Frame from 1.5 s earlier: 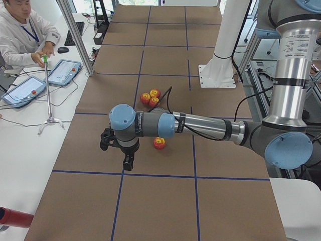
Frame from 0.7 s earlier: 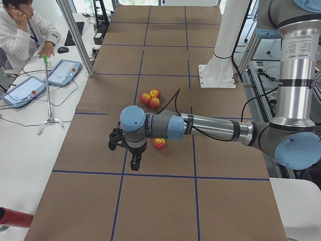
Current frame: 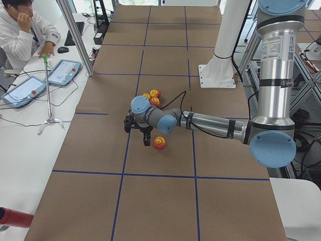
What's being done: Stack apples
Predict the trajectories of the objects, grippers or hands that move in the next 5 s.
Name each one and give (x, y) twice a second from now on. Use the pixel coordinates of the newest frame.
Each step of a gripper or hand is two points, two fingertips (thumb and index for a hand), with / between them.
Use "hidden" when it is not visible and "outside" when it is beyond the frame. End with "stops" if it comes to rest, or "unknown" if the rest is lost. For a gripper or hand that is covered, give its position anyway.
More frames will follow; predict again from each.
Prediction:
red-yellow apple: (160, 143) (160, 143) (160, 143) (160, 143) (160, 141) (153, 115) (149, 94) (151, 93) stops
hand on the left: (29, 18)/(26, 16) (26, 17)/(25, 14) (23, 17)/(24, 12) (20, 16)/(23, 10) (17, 16)/(20, 10) (18, 16)/(21, 12) stops
robot's left gripper: (148, 144)/(149, 130) (154, 144)/(154, 131) (158, 148)/(158, 135) (160, 151)/(161, 138) (160, 145)/(161, 135) (152, 112)/(151, 104) (152, 101)/(151, 92) (155, 97)/(155, 90) stops

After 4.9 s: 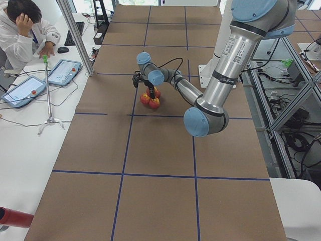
robot's left gripper: (154, 98)/(153, 91) (154, 99)/(153, 91) (153, 99)/(153, 89) (154, 99)/(153, 89) (152, 94)/(151, 83) (148, 101)/(147, 90) (142, 122)/(145, 110) (136, 141)/(142, 126) (132, 166)/(140, 150) (136, 174)/(142, 157) (143, 172)/(147, 154)

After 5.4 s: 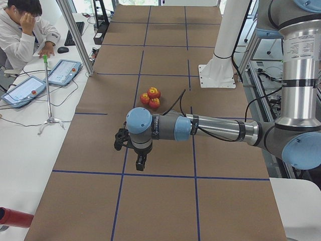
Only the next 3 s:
robot's left gripper: (142, 167)/(147, 149) (142, 164)/(146, 146) (141, 168)/(146, 150) (140, 169)/(144, 150) (141, 172)/(145, 153) stops

